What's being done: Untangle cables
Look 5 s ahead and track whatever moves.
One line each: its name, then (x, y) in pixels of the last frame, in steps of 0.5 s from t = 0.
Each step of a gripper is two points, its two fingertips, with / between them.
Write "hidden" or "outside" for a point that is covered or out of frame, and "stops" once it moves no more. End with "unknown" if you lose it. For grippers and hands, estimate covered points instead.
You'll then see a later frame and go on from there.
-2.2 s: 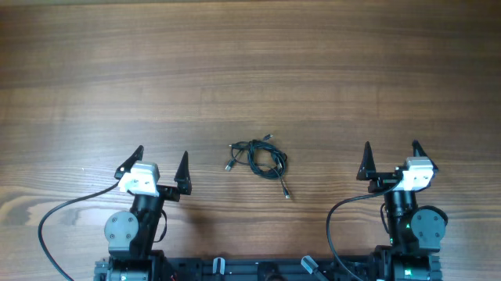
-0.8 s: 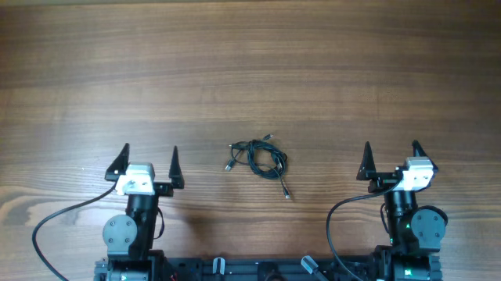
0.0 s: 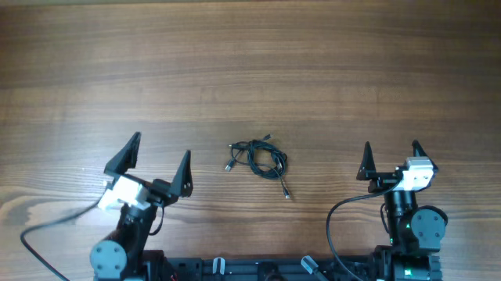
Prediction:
tangled black cable bundle: (261, 159) (261, 159) (261, 159) (263, 158) (254, 143) (239, 123) (234, 102) (243, 103) (236, 102) (248, 124) (267, 133)
robot's left gripper: (139, 133)/(186, 150) (200, 97)/(224, 100) (229, 156)/(248, 147) (245, 161)/(256, 158) (247, 161)/(247, 161) (220, 122)/(220, 122) (221, 109)/(222, 109) (228, 119)/(228, 119) (219, 113)/(220, 112) (241, 133)/(241, 133) (236, 130)/(269, 132)
robot's right gripper: (367, 143)/(411, 142) (367, 143)/(411, 142) (367, 143)/(411, 142) (367, 143)/(411, 142) (367, 143)/(411, 142) (376, 138)/(389, 147) (336, 121)/(351, 135) (237, 132)/(253, 136) (289, 124)/(308, 140) (279, 131)/(284, 119) (277, 119)/(278, 119)

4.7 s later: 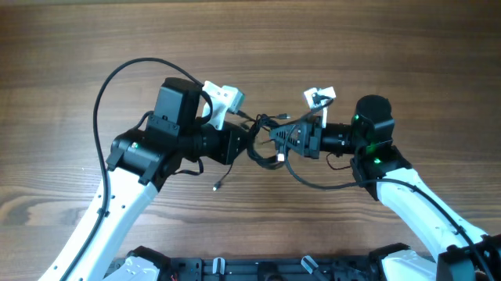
tangled black cable bundle: (262, 141) (269, 128) (243, 115) (233, 112) (232, 112) (224, 109) (220, 110) (220, 112) (220, 113) (221, 116) (227, 120)
robot's left gripper: (250, 138)/(252, 139) (249, 138)/(281, 135) (237, 114)/(238, 114) (225, 110)/(226, 110) (225, 110)/(226, 110) (211, 108)/(212, 108) (211, 109)/(212, 109) (212, 112)/(213, 112) (210, 118)/(211, 117) (214, 116)/(215, 116) (220, 121)/(221, 121)
robot's right gripper: (271, 133)/(272, 131) (278, 117)/(279, 117) (273, 119)/(285, 123) (245, 125)/(254, 119) (245, 118)/(249, 117) (282, 124)/(285, 128) (239, 124)/(258, 117) (243, 118)/(263, 113) (253, 114)/(280, 109) (242, 134)/(262, 128) (246, 126)/(267, 124)

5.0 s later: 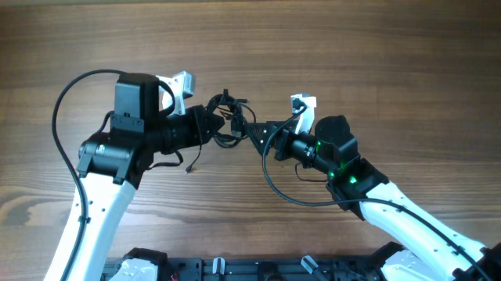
tangled black cable bundle: (227, 120) (229, 120) (228, 117) (240, 119) (238, 120) (247, 126) (269, 135) (275, 118) (271, 113) (269, 109) (272, 109)
robot's left gripper: (220, 121)/(221, 121) (223, 122)/(224, 122) (221, 118)/(222, 118) (231, 123)/(232, 123) (234, 116)/(234, 116) (244, 143)/(245, 143) (258, 141)/(268, 151) (222, 105)/(248, 98) (239, 102)/(248, 98) (249, 99)/(249, 98) (191, 80)/(199, 68)
robot's right gripper: (246, 126)/(267, 124) (248, 117)/(270, 117) (242, 130)/(264, 122) (248, 117)/(274, 115) (303, 117)/(329, 136) (270, 149)/(277, 120) (276, 122)/(276, 122) (296, 97)/(298, 97) (275, 93)/(277, 92) (282, 101)/(283, 101) (292, 106)/(293, 106)

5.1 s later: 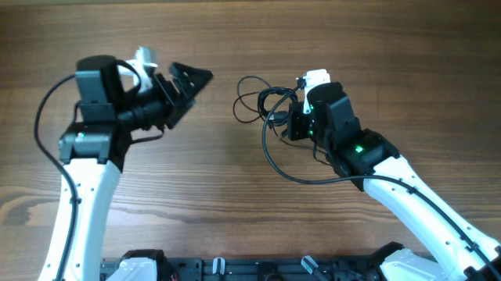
tangled black cable bundle: (272, 108) (276, 110) (282, 113) (286, 116) (288, 122) (289, 140) (291, 159) (290, 162) (270, 141) (262, 138) (238, 120)
robot's left gripper: (193, 97)/(210, 74) (250, 112)/(255, 108) (213, 91)/(215, 90) (218, 129)/(238, 98) (238, 79)/(238, 79) (238, 108)/(246, 88) (242, 115)/(258, 95) (237, 120)/(257, 96) (227, 110)/(240, 89) (243, 126)/(253, 131) (247, 122)/(247, 122)
robot's right gripper: (292, 106)/(293, 105) (285, 108)/(287, 108) (301, 106)/(302, 106) (300, 106)/(302, 106) (301, 115)/(305, 114) (303, 104)/(314, 105) (300, 146)/(334, 155) (305, 171)/(312, 183) (290, 149)/(291, 149) (280, 129)/(281, 128) (268, 138)/(282, 126)

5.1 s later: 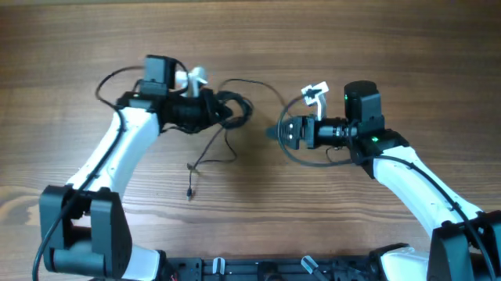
tangled black cable bundle: (232, 116) (237, 119) (242, 120) (248, 119) (273, 117) (356, 144) (302, 132) (288, 125) (297, 125) (295, 125) (283, 162)
robot's left gripper: (232, 114)/(232, 114) (235, 116)/(235, 116) (223, 102)/(223, 102) (245, 116)/(245, 116) (219, 112)/(224, 90) (207, 106)/(215, 95) (248, 127)/(251, 114) (270, 133)/(282, 120) (287, 121)/(300, 113) (278, 111)/(278, 111) (253, 129)/(264, 117)
robot's right gripper: (268, 131)/(282, 129) (255, 125)/(279, 101) (261, 131)/(283, 101) (252, 131)/(262, 109) (280, 115)/(281, 114) (353, 136)/(354, 136) (306, 122)/(307, 122) (296, 113)/(296, 113) (306, 114)/(307, 115) (306, 114)/(307, 115) (319, 121)/(342, 129)

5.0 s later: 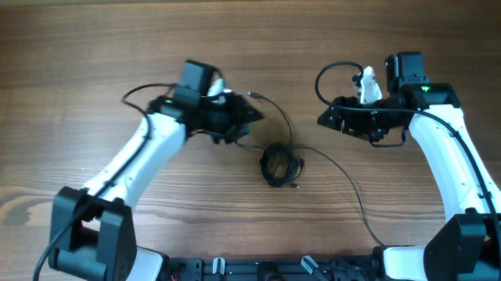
tangled black cable bundle: (283, 162) (283, 162) (284, 165) (253, 128) (235, 124) (236, 138) (235, 137) (234, 137) (236, 132) (247, 131) (250, 130)
robot's left gripper: (253, 129)/(264, 117) (240, 175)/(253, 168) (273, 192)/(278, 187) (242, 121)/(243, 121) (188, 106)/(188, 106) (206, 127)/(206, 127) (201, 125)/(201, 125) (198, 129)/(198, 129) (218, 112)/(218, 112) (238, 119)/(238, 119) (226, 112)/(226, 112)
robot's right gripper: (319, 121)/(342, 129) (312, 119)/(343, 129) (317, 120)/(349, 130) (296, 118)/(317, 116) (278, 114)/(288, 101) (244, 100)/(251, 105) (218, 94)/(229, 119) (222, 80)/(222, 80) (237, 96)/(237, 96) (240, 111)/(240, 111) (255, 97)/(289, 103)

